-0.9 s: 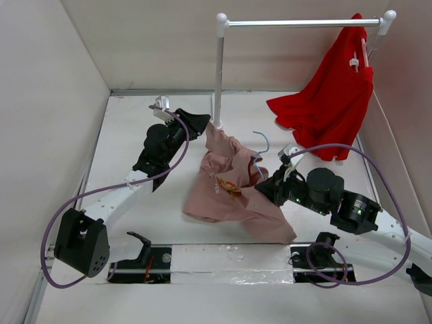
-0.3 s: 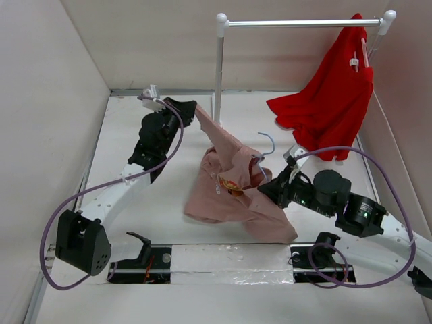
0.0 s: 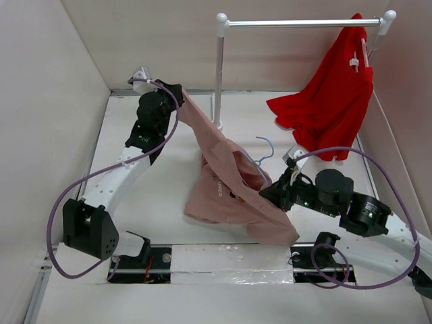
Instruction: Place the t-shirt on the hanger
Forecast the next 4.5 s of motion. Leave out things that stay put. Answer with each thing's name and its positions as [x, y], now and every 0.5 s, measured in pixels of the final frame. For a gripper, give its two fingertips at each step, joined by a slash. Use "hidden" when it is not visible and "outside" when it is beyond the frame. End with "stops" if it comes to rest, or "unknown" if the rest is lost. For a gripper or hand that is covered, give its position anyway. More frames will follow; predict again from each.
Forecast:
pink t-shirt: [234, 180] [246, 173] [266, 159] [287, 141] [303, 119] [307, 111] [306, 112] [310, 113] stops
blue hanger: [254, 169] [273, 148] [293, 116] [316, 85] [339, 59] [346, 48] [344, 53] stops
robot's left gripper: [177, 85]/[177, 85] [173, 91]/[174, 91] [197, 115]/[200, 115] [228, 172]/[228, 172] [225, 171]/[225, 171] [226, 171]/[226, 171] [227, 172]/[227, 172] [226, 172]/[227, 172] [215, 169]/[227, 173] [185, 170]/[196, 172]
robot's right gripper: [259, 191]/[259, 190] [275, 167]/[276, 167] [286, 143]/[287, 143] [326, 102]/[327, 102] [338, 73]/[339, 73] [344, 63]/[345, 63] [337, 71]/[337, 71] [337, 58]/[364, 65] [309, 116]/[334, 111] [290, 186]/[306, 170]

